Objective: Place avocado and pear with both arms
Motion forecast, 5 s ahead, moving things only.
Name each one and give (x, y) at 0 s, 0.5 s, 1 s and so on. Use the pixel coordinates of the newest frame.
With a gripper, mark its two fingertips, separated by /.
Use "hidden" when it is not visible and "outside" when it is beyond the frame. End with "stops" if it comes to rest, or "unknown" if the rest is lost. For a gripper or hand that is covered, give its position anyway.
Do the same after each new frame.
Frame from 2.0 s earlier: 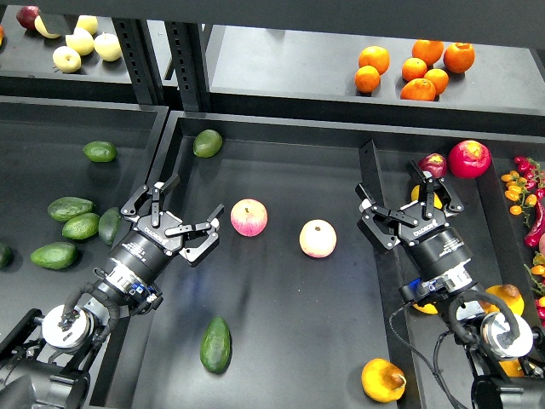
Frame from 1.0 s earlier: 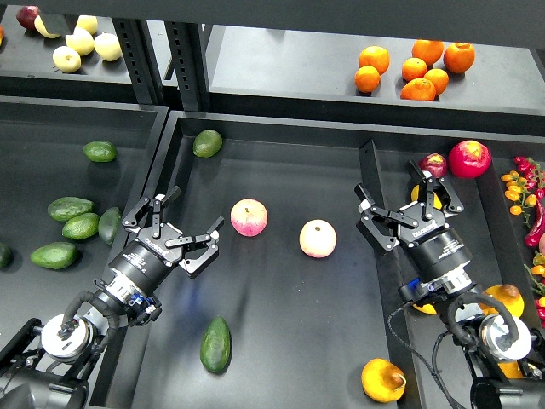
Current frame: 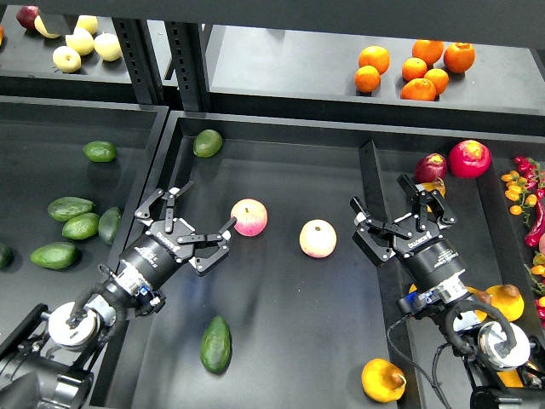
robot's left gripper: (197, 193)/(235, 225) (212, 168)/(242, 211) (215, 148)/(216, 200) (211, 198)/(179, 231) (209, 227)/(167, 239) (222, 271)/(179, 271) (218, 290)/(175, 288) (221, 310)/(178, 307) (223, 319)/(180, 316) (228, 324)/(185, 319) (222, 336)/(185, 332)
robot's right gripper: (398, 185)/(356, 203) (405, 187)/(363, 203) (412, 188)/(371, 202) (412, 180)/(371, 192) (409, 158)/(368, 170) (408, 154)/(367, 166) stops

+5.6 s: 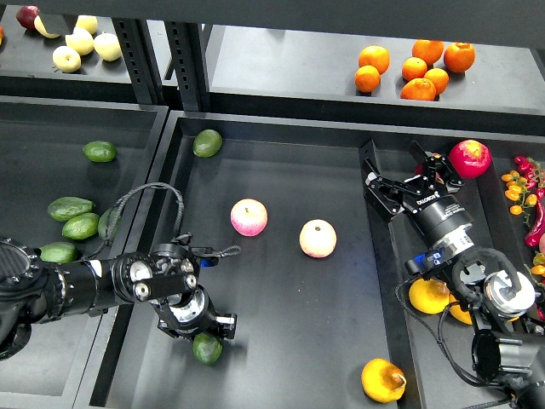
green avocado: (207, 347) (210, 294) (173, 240) (89, 211) (46, 243) (43, 274) (51, 285) (54, 290) (54, 291) (49, 295) (39, 303)
robot's left gripper: (207, 335)/(203, 335) (209, 282)/(203, 283) (171, 227)/(165, 229) (86, 201)/(79, 205) (39, 238)/(32, 244) (37, 272)/(28, 281) (46, 284)/(36, 294) (49, 285)/(34, 299) (51, 285)/(32, 301) (55, 278)/(31, 300) (55, 272)/(26, 299)

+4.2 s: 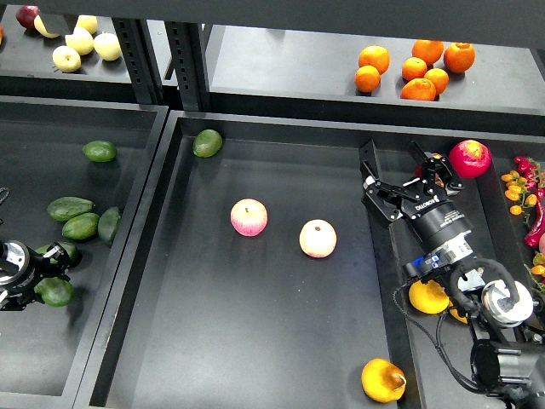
green avocado: (54, 291) (44, 299) (26, 308) (14, 313) (12, 315) (12, 315) hidden hidden (12, 315) stops
robot's left gripper: (54, 281)/(32, 301) (54, 275)/(28, 299) (62, 251)/(30, 285) (45, 191)/(33, 234) (72, 150)/(86, 194) (126, 143)/(149, 182) (180, 146)/(214, 176) (183, 142)/(222, 173) (175, 179)/(214, 207) (187, 191)/(225, 222) (193, 195)/(230, 227)
robot's right gripper: (409, 155)/(366, 169) (409, 154)/(367, 169) (410, 155)/(367, 170) (408, 156)/(366, 171) (402, 162)/(360, 178) (389, 170)/(348, 191) (387, 172)/(351, 205) (410, 159)/(388, 206) (352, 212)/(361, 261) (359, 278)/(395, 311) (380, 324)/(424, 347)

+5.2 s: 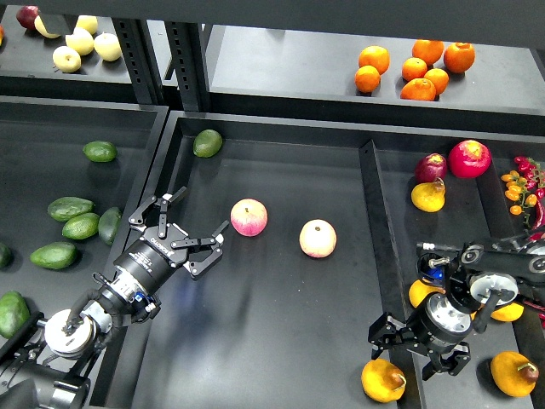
yellow pear: (383, 380) (383, 380) (383, 380) (378, 380) (373, 332) (447, 324) (481, 380) (460, 373) (455, 371) (452, 372) (457, 376)
robot's left gripper: (195, 197)/(232, 229) (197, 198)/(234, 230) (196, 200)/(233, 232) (196, 201)/(233, 233) (196, 203)/(233, 235) (201, 204)/(238, 237) stops
robot's right gripper: (376, 338)/(421, 360) (378, 352)/(419, 373) (381, 355)/(409, 371) (379, 361)/(388, 367) (376, 316)/(385, 323) (460, 305)/(468, 314) (495, 364)/(505, 374) (469, 353)/(478, 364) (457, 353)/(469, 366) (446, 340)/(477, 373) (458, 337)/(496, 377)

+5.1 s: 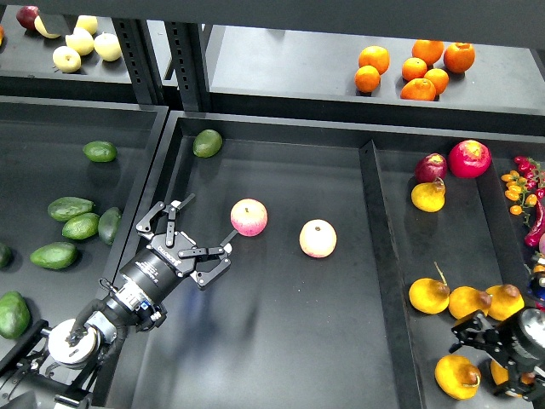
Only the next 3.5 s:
robot's left gripper: (204, 204)/(241, 238) (203, 213)/(240, 247) (183, 218)/(222, 249) (173, 193)/(213, 223) (177, 180)/(218, 211) (183, 182)/(222, 213) (181, 205)/(220, 235) (187, 198)/(227, 230)
robot's right gripper: (462, 338)/(500, 378) (513, 314)/(543, 363) (498, 243)/(498, 295) (442, 204)/(426, 252) (376, 193)/(344, 229) (391, 187)/(350, 206) (393, 186)/(351, 205) (379, 180)/(337, 203)

